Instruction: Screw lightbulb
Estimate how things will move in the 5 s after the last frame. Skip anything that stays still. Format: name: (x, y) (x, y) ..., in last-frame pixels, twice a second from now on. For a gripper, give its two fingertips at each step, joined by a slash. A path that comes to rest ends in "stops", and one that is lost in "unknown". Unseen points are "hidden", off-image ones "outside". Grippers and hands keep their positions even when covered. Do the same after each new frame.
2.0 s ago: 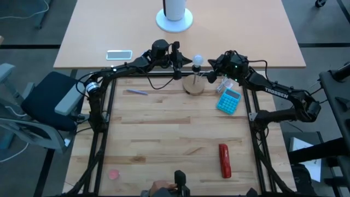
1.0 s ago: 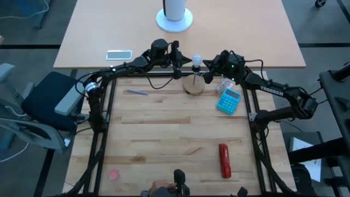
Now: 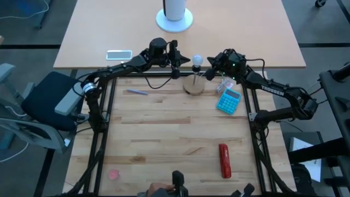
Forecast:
robot's right gripper: (207, 58)/(207, 58) (205, 58)/(205, 58) (203, 61)/(203, 61) (203, 63)/(203, 63) (205, 59)/(205, 59) (203, 61)/(203, 61) (201, 63)/(201, 63) (204, 63)/(204, 63) (205, 59)/(205, 59) (203, 61)/(203, 61) (206, 57)/(206, 57)

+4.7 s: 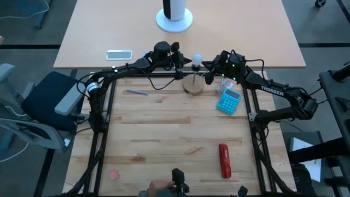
robot's left gripper: (191, 61)/(191, 61) (192, 63)/(192, 63) (192, 62)/(192, 62) (191, 62)/(191, 62) (189, 50)/(189, 50) (193, 57)/(193, 57) (192, 61)/(192, 61) (188, 60)/(188, 60) (191, 57)/(191, 57) (192, 61)/(192, 61) (189, 61)/(189, 61)

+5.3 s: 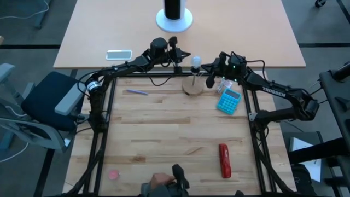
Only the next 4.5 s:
robot's left gripper: (191, 54)/(191, 54) (192, 57)/(192, 57) (190, 62)/(190, 62) (192, 58)/(192, 58) (188, 55)/(188, 55) (191, 59)/(191, 59) (191, 62)/(191, 62) (192, 54)/(192, 54) (194, 56)/(194, 56) (185, 60)/(185, 60)

